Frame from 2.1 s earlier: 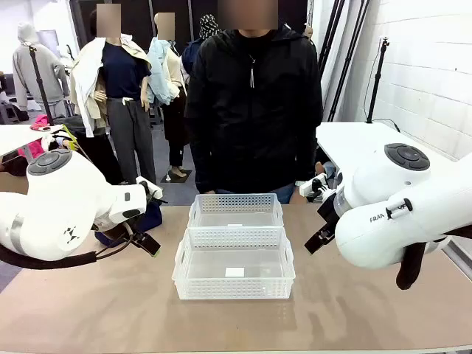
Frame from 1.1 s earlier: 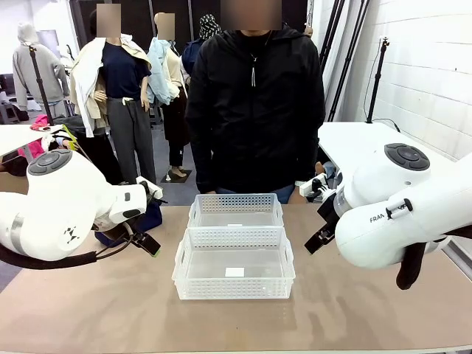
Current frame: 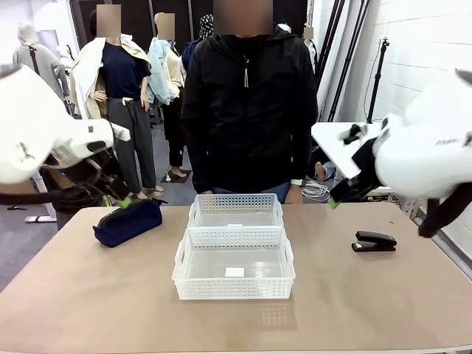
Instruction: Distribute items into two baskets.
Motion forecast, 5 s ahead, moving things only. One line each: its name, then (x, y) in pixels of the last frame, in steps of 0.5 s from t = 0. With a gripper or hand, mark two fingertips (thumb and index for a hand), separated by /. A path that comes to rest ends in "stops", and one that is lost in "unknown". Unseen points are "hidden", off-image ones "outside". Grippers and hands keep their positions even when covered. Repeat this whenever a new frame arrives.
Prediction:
hand on the left: (213, 208)/(207, 218) (210, 208)/(204, 218) (211, 207)/(205, 217) (205, 175)/(195, 178) (186, 126)/(164, 122) (174, 160)/(148, 167) (173, 170)/(148, 180) (174, 170)/(148, 180) (176, 169)/(150, 178) (177, 168)/(152, 176) (179, 167)/(154, 175)
hand on the right: (284, 205)/(288, 215) (280, 205)/(285, 214) (281, 205)/(286, 215) (281, 206)/(285, 215) (278, 206)/(282, 215) (274, 204)/(278, 214) (270, 203)/(275, 212) (272, 203)/(277, 213) (276, 204)/(280, 214) stops
robot's left gripper: (124, 204)/(98, 194) (61, 191)/(35, 189) (12, 171)/outside (27, 159)/(6, 164) (32, 158)/(13, 162) (32, 158)/(13, 162) (32, 158)/(13, 162) (33, 158)/(13, 162) (57, 153)/(38, 156) (71, 153)/(53, 154) (88, 168)/(72, 163)
robot's right gripper: (360, 194)/(332, 204) (406, 168)/(377, 170) (444, 164)/(418, 159) (452, 157)/(428, 154) stops

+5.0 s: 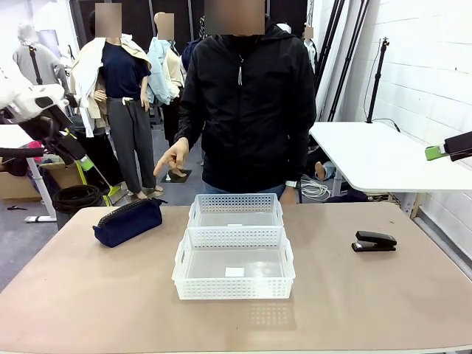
hand on the left: (179, 167)/(154, 175) (179, 168)/(154, 176) (178, 168)/(153, 176) (179, 169)/(155, 177) (180, 169)/(156, 177) (180, 170)/(157, 178) (185, 172)/(163, 182) (193, 188)/(178, 199) (199, 208)/(192, 217) (204, 207)/(198, 217) (205, 208)/(199, 218)
robot's left gripper: (88, 168)/(72, 163) (104, 183)/(91, 176) (114, 198)/(103, 189) (123, 206)/(114, 196) (127, 212)/(119, 203) (130, 222)/(123, 211) (131, 228)/(124, 217) (133, 228)/(127, 220) (130, 227)/(128, 224) stops

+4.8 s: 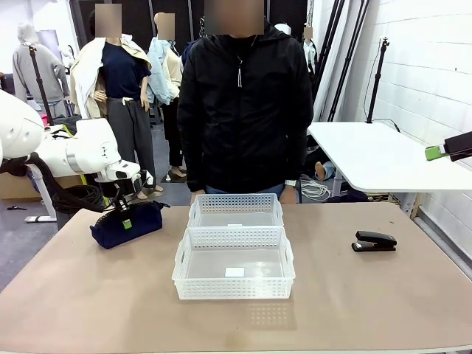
navy blue pencil case: (128, 224) (119, 204) (70, 169) (42, 162) (32, 162) (32, 162) (32, 162) (32, 162) (32, 162) (47, 161) (62, 160)
hand on the left: (205, 208)/(199, 218) (206, 208)/(200, 218) (206, 208)/(200, 218) (207, 208)/(201, 218) (216, 195)/(209, 204) (232, 172)/(221, 181) (247, 150)/(233, 158) (246, 161)/(232, 173) (243, 162)/(229, 175) (243, 165)/(230, 178) (244, 168)/(230, 181)
robot's left gripper: (128, 227)/(128, 227) (120, 207)/(119, 206) (77, 169)/(76, 169) (37, 161)/(36, 160) (33, 167)/(32, 166) (33, 166)/(32, 166) (33, 166)/(32, 166) (33, 166)/(32, 166) (33, 166)/(32, 166) (37, 168)/(37, 167) (60, 165)/(59, 165)

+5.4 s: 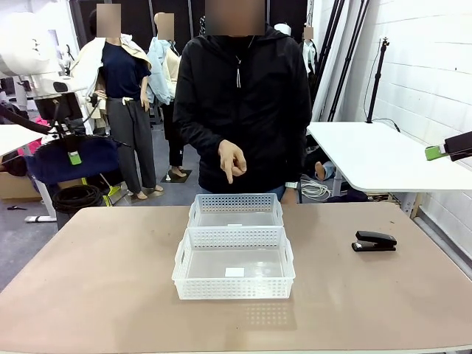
navy blue pencil case: (74, 159) (98, 165) (116, 171) (136, 175) (153, 178) (162, 179) (156, 178) (144, 177) stops
hand on the left: (244, 170)/(230, 183) (245, 170)/(231, 183) (245, 170)/(232, 183) (246, 171)/(232, 184) (251, 157)/(235, 150) (255, 149)/(238, 129) (256, 153)/(240, 135) (252, 152)/(237, 134) (251, 155)/(237, 138) stops
robot's left gripper: (78, 164)/(78, 163) (101, 169)/(101, 169) (116, 175)/(116, 175) (136, 180)/(136, 180) (155, 181)/(155, 181) (165, 186)/(165, 186) (157, 183)/(157, 183) (142, 184)/(142, 183) stops

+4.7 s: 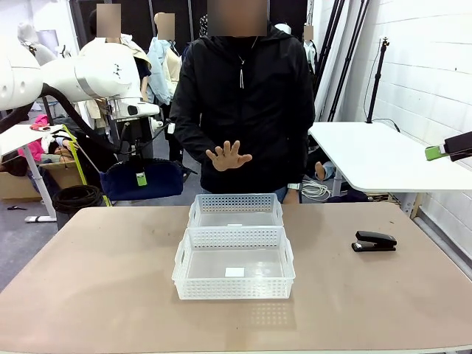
navy blue pencil case: (142, 179) (142, 179) (142, 179) (142, 179) (142, 179) (142, 179) (144, 180) (141, 188) (141, 204) (158, 207) (183, 211)
hand on the left: (251, 157)/(237, 142) (250, 153)/(237, 139) (250, 184)/(232, 196) (248, 190)/(232, 209) (248, 192)/(231, 212) (247, 192)/(230, 211) (246, 188)/(229, 208) (246, 187)/(230, 207) (247, 193)/(231, 213) stops
robot's left gripper: (143, 185)/(143, 185) (143, 185)/(143, 185) (143, 185)/(143, 185) (143, 185)/(143, 185) (143, 185)/(143, 185) (143, 185)/(143, 185) (144, 186)/(144, 185) (142, 193)/(142, 192) (139, 211)/(140, 210) (154, 212)/(155, 211) (182, 215)/(182, 214)

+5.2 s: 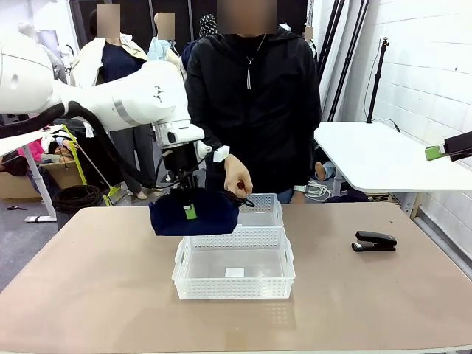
navy blue pencil case: (194, 213) (213, 224) (225, 235) (228, 245) (228, 255) (229, 263) (228, 266) stops
hand on the left: (249, 195)/(232, 215) (250, 194)/(233, 214) (251, 194)/(235, 214) (252, 194)/(236, 214) (252, 193)/(237, 213) (253, 192)/(237, 212) (253, 192)/(237, 212) (251, 189)/(235, 209) (240, 192)/(226, 209) (222, 200)/(212, 213) (205, 207)/(199, 217)
robot's left gripper: (192, 217)/(193, 217) (213, 231)/(213, 230) (225, 237)/(225, 237) (230, 248)/(230, 248) (229, 260)/(229, 259) (228, 268)/(229, 267) (227, 266)/(228, 264) (224, 266)/(228, 256) (221, 266)/(228, 249) stops

